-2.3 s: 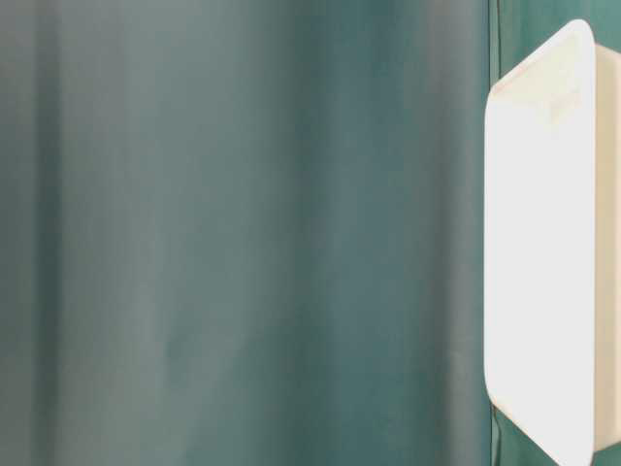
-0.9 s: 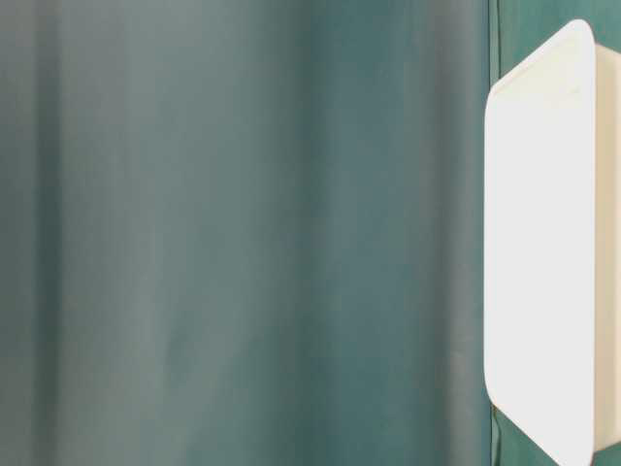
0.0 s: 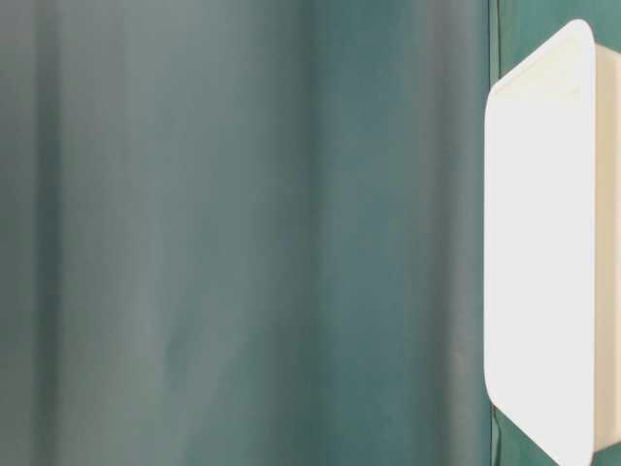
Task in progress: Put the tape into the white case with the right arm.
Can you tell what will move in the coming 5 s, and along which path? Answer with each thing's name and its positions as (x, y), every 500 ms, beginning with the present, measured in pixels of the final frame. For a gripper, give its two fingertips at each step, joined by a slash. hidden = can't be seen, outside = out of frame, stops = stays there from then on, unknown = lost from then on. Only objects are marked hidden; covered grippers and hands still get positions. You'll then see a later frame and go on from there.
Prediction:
robot's right gripper: outside outside outside outside/(531, 56) outside/(610, 226) outside outside outside outside outside outside

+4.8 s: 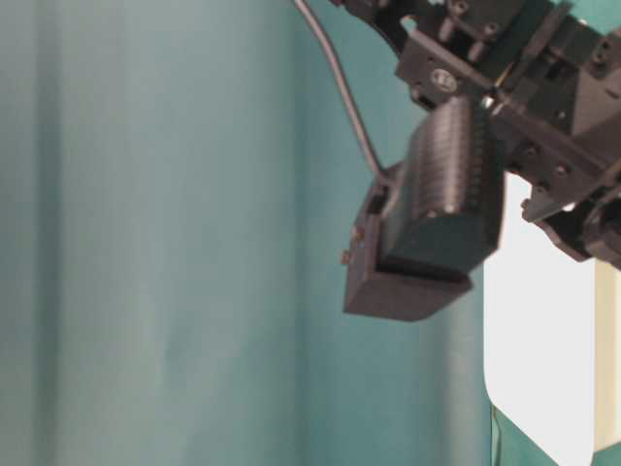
white tape roll: hidden hidden hidden (543, 307) (486, 270) (489, 258) (524, 258) (544, 257) stops
robot's right gripper: outside outside outside (546, 316)/(539, 314) (489, 275)/(484, 272) (484, 268)/(479, 265) (507, 261)/(476, 244) (519, 179)/(486, 171) (500, 32)/(468, 42) outside outside

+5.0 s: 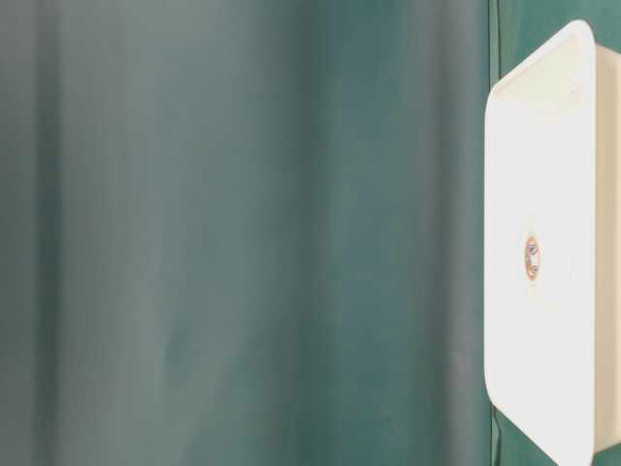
robot's right gripper: outside outside outside outside/(561, 10) outside/(584, 213) outside/(615, 390) outside outside outside outside outside

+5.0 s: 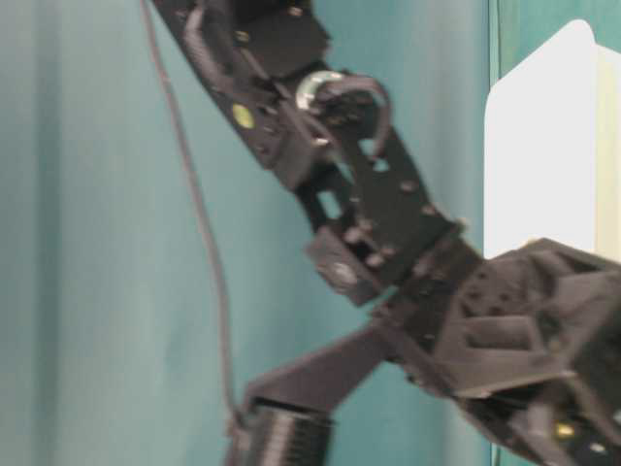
blue tape roll: hidden hidden (501, 383) (472, 347) (515, 339) (553, 339) stops
robot's right gripper: outside outside (505, 405)/(501, 399) (464, 359)/(462, 354) (463, 361)/(461, 356) (480, 377)/(458, 333) (500, 316)/(475, 279) (500, 177)/(476, 159) (519, 56)/(493, 55) outside outside

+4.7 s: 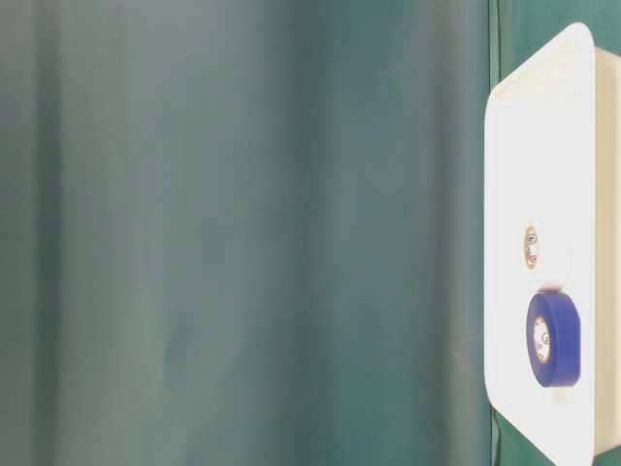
robot's right gripper: outside outside outside outside outside/(604, 33) outside outside outside outside outside outside/(619, 123)

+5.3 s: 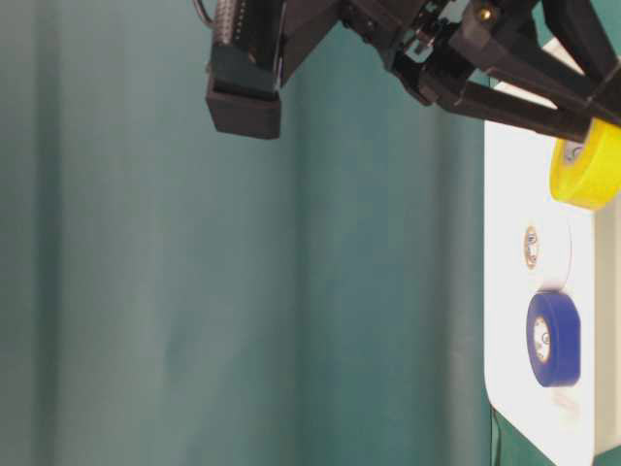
yellow tape roll: (595, 148) (544, 151) (494, 139) (475, 135) (538, 147) (553, 149) stops
robot's right gripper: (617, 120)/(609, 123) (555, 150)/(550, 150) (499, 149)/(496, 146) (474, 149)/(473, 145) (491, 150)/(477, 124) (506, 68)/(490, 50) outside outside outside outside outside

